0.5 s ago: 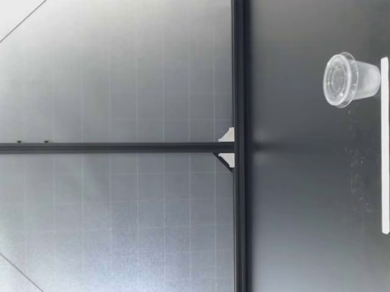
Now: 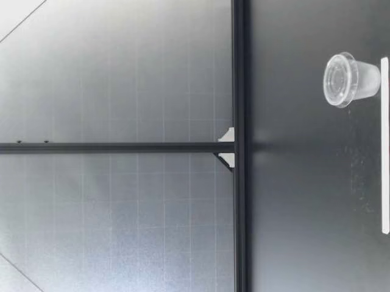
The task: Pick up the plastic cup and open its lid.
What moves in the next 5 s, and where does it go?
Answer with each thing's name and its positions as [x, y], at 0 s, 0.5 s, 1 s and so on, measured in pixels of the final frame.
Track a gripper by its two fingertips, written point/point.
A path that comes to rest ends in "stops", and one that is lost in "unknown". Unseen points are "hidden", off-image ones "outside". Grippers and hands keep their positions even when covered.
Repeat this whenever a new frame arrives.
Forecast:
clear plastic cup: [357, 80] [357, 80] [357, 80] [355, 81] [352, 82] [351, 83] [352, 90] [297, 109] [228, 131] [159, 152] [145, 156]
clear plastic lid: [339, 80] [339, 80] [339, 80] [338, 80] [336, 80] [347, 72] [349, 80] [291, 101] [218, 124] [144, 148] [130, 153]
left gripper: outside outside [277, 64]/[270, 71] [301, 64]/[293, 70] [330, 63]/[323, 68] [344, 61]/[337, 65] [352, 69]/[345, 73] [301, 79]/[286, 83] [235, 89]/[211, 93] [169, 98]/[136, 103] [156, 123]/[119, 122]
right gripper: outside outside [326, 145]/[301, 147] [346, 124]/[318, 130] [371, 97]/[338, 108] [373, 85]/[341, 96] [377, 80]/[343, 96] [316, 98]/[292, 111] [238, 120]/[229, 130] [160, 143]/[165, 149] [144, 147]/[152, 153]

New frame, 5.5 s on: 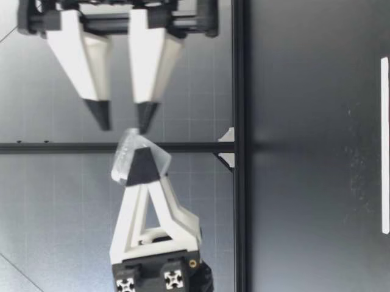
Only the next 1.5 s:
clear plastic cup: [143, 159] [155, 161] [145, 185] [131, 198]
clear plastic lid: [126, 155] [140, 151] [129, 176] [115, 189]
left gripper: [143, 133]/[107, 130] [80, 101]/[49, 93] [120, 102]/[110, 100] [115, 88]/[112, 87]
right gripper: [143, 148]/[151, 155] [159, 152]/[165, 158] [150, 178]/[155, 181] [136, 192]/[143, 195]

